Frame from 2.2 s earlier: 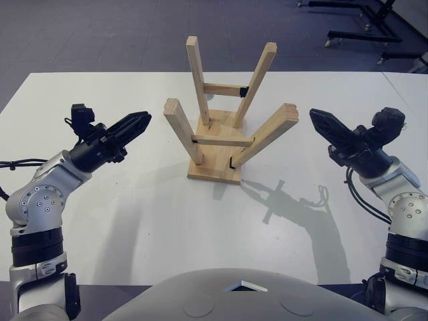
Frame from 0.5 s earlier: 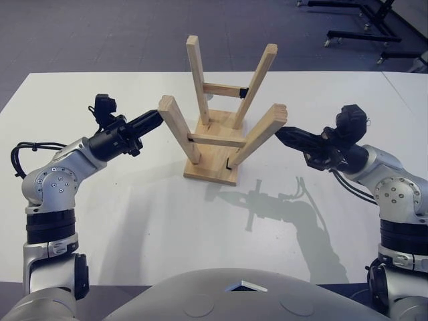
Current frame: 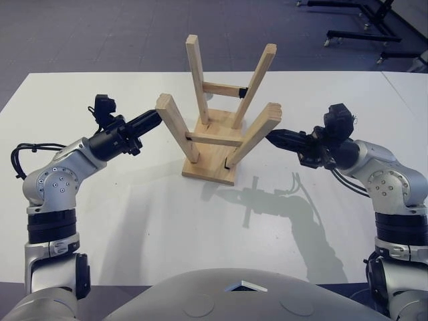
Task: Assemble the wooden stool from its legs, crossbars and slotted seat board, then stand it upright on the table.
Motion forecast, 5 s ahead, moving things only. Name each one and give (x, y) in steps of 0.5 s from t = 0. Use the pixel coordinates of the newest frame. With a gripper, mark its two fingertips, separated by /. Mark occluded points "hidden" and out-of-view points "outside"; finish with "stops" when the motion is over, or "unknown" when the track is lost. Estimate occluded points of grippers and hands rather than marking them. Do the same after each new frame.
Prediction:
wooden stool: (219, 120) (218, 117) (219, 115) (221, 115) (213, 115) (206, 115) (203, 112) (201, 110) (200, 107) (227, 106) (246, 107)
left gripper: (162, 110)/(165, 114) (163, 106)/(166, 110) (164, 108)/(167, 111) (169, 122)/(171, 123) (170, 136)/(172, 137) (170, 147)/(172, 148) (169, 144)/(170, 146) (167, 142)/(169, 143) (169, 140)/(170, 141) (196, 144)/(198, 146) (219, 141)/(221, 143)
right gripper: (267, 133)/(265, 136) (265, 131)/(263, 134) (266, 131)/(264, 134) (267, 120)/(265, 122) (248, 94)/(245, 97) (229, 75)/(225, 78) (208, 82)/(205, 85) (200, 91)/(197, 95) (238, 114)/(236, 116) (263, 133)/(261, 135) (278, 136)/(276, 138)

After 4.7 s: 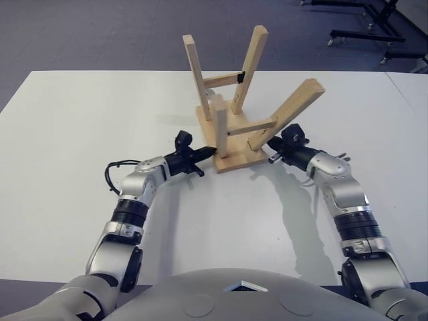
wooden stool: (245, 106) (247, 108) (247, 108) (247, 108) (247, 108) (247, 108) (243, 117) (242, 134) stops
left gripper: (215, 148)/(217, 150) (222, 136)/(224, 138) (207, 137)/(208, 138) (191, 137)/(193, 139) (176, 137)/(177, 139) (176, 139)/(177, 140) (176, 139)/(177, 140) (173, 142)/(174, 143) (172, 143)/(174, 145) (170, 146)/(171, 148) (163, 167)/(165, 169)
right gripper: (269, 140)/(267, 142) (285, 133)/(283, 135) (272, 139)/(266, 144) (258, 145)/(249, 152) (245, 150)/(232, 160) (241, 146)/(230, 152) (256, 158)/(247, 162) (274, 167)/(267, 179) (275, 166)/(268, 184) (289, 159)/(280, 183) (289, 185)/(284, 197)

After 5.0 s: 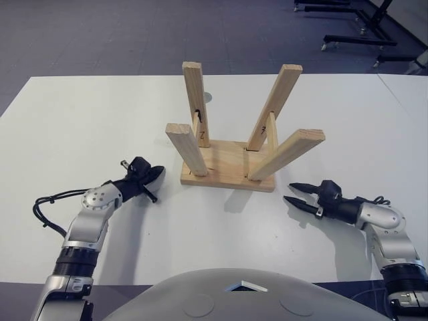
wooden stool: (239, 136) (239, 136) (241, 137) (241, 141) stops
left gripper: (163, 167)/(165, 169) (179, 174)/(181, 177) (180, 173)/(182, 176) (182, 170)/(184, 173) (183, 171)/(185, 174) (180, 181)/(182, 184) (173, 182)/(175, 184) (174, 190)/(176, 192) (180, 195)/(182, 197) (182, 181)/(183, 184) (182, 172)/(183, 175)
right gripper: (289, 185)/(284, 197) (285, 184)/(283, 186) (279, 182)/(278, 184) (277, 189)/(276, 192) (278, 198)/(277, 201) (281, 200)/(280, 203) (281, 204)/(279, 206) (280, 205)/(278, 207) (279, 204)/(278, 206) (279, 201)/(277, 204) (279, 198)/(277, 200)

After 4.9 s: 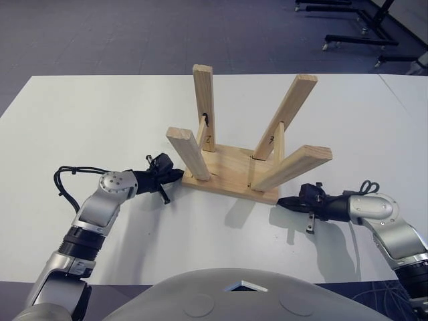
wooden stool: (245, 142) (238, 141) (236, 138) (236, 138) (236, 138) (236, 138) (236, 136) (236, 126) (237, 116) (234, 116) (228, 131)
left gripper: (183, 171)/(184, 173) (178, 177)/(180, 180) (175, 178)/(177, 180) (168, 177)/(169, 179) (172, 181)/(173, 183) (175, 185)/(177, 187) (177, 183)/(179, 186) (177, 175)/(179, 177) (177, 167)/(179, 169) (177, 166)/(179, 168) (177, 176)/(179, 178)
right gripper: (279, 199)/(277, 202) (278, 192)/(276, 194) (281, 179)/(280, 181) (290, 189)/(289, 191) (282, 187)/(281, 189) (276, 185)/(274, 187) (276, 182)/(275, 185) (279, 172)/(278, 175) (282, 161)/(280, 164) (286, 159)/(284, 161) (289, 168)/(288, 170)

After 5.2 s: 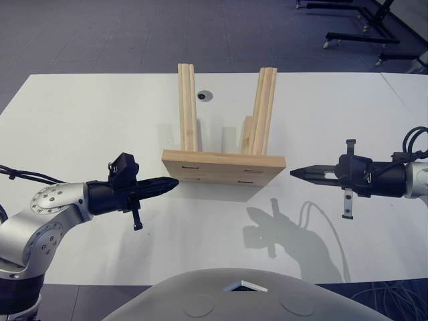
wooden stool: (226, 137) (226, 137) (226, 137) (227, 137) (231, 138) (233, 139) (232, 140) (231, 141) (234, 141) (243, 133) (243, 137)
left gripper: (177, 180)/(179, 182) (157, 179)/(159, 183) (163, 167)/(167, 180) (169, 171)/(172, 179) (174, 169)/(177, 181) (178, 169)/(181, 184) (181, 172)/(184, 186) (184, 176)/(187, 188) (184, 178)/(188, 191) (182, 175)/(187, 186) (174, 179)/(179, 182)
right gripper: (291, 171)/(290, 173) (295, 175)/(292, 185) (275, 177)/(271, 199) (269, 176)/(264, 203) (263, 175)/(256, 206) (261, 176)/(254, 203) (260, 178)/(255, 198) (260, 180)/(256, 194) (269, 179)/(266, 190) (298, 168)/(294, 178) (305, 177)/(305, 179)

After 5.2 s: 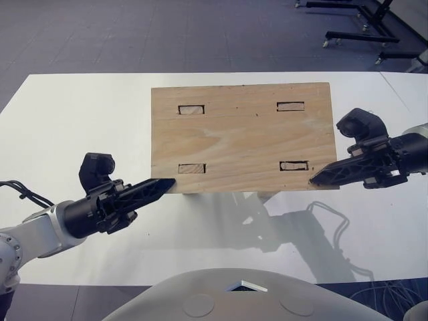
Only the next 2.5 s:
wooden stool: (243, 139) (236, 116) (236, 114) (239, 97) (239, 92) (239, 92)
left gripper: (171, 181)/(176, 180) (165, 172)/(169, 171) (179, 157)/(190, 167) (176, 132)/(188, 143) (160, 76)/(185, 86) (143, 13)/(182, 22)
right gripper: (308, 181)/(310, 180) (291, 162)/(303, 151) (253, 171)/(259, 186) (241, 150)/(243, 170) (274, 94)/(256, 108) (317, 32)/(274, 39)

